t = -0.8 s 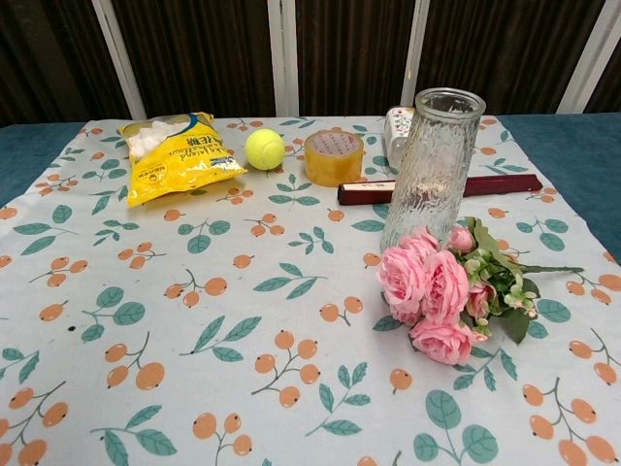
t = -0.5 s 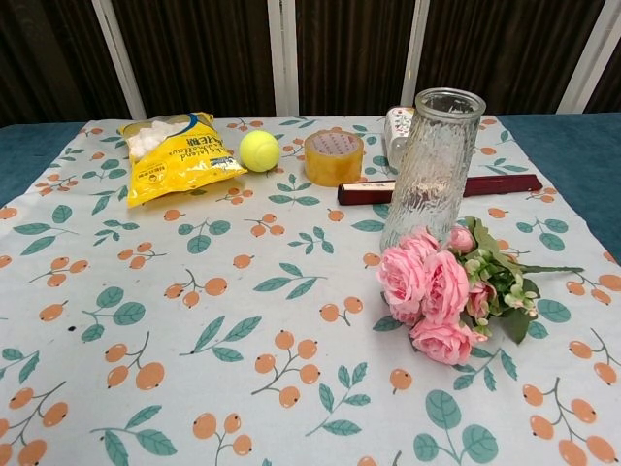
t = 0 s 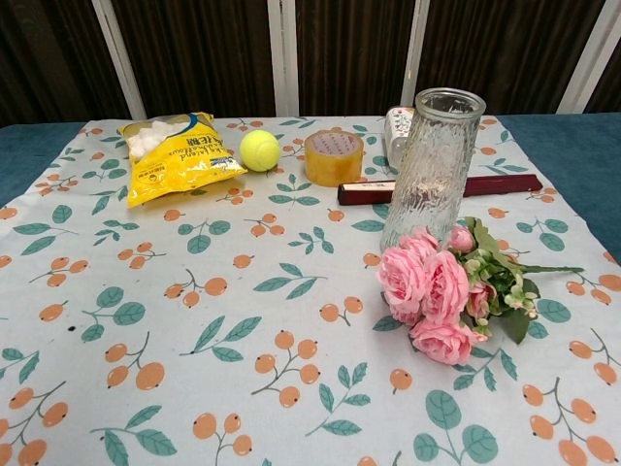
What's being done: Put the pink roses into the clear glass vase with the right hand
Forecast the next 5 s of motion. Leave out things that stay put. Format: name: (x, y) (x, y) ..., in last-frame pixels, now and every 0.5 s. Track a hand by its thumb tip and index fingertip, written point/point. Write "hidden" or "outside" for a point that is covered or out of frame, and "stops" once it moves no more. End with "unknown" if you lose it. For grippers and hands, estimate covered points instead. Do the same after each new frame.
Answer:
pink rose bouquet: (462, 289) (462, 289) (462, 289) (462, 286) (500, 238) (555, 170) hidden (539, 2) (493, 2) (490, 9) (486, 26)
right robot hand: outside (619, 291)/(555, 175) (526, 319)/(472, 209) (489, 308)/(457, 233) (500, 263)/(490, 207) (549, 206)/(553, 146) outside outside outside outside (507, 0)/(520, 0)

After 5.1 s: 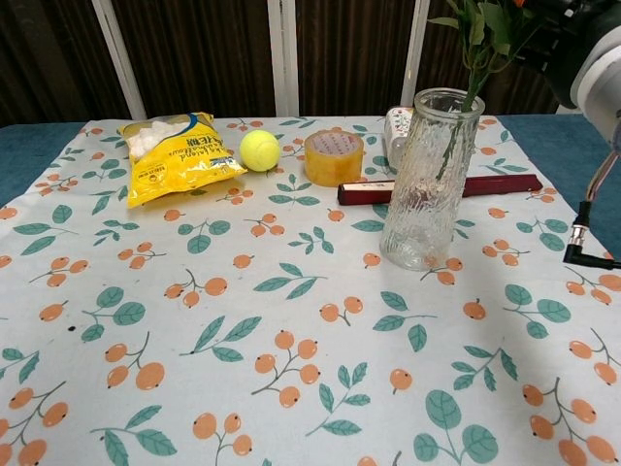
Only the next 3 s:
pink rose bouquet: (484, 29) (475, 37) (468, 47) (456, 53) (446, 58) stops
right robot hand: (503, 0)/(516, 0) (478, 1)/(493, 5) (456, 38)/(473, 34) (443, 56)/(468, 37) (443, 68)/(484, 26) (521, 131)/(539, 50) outside

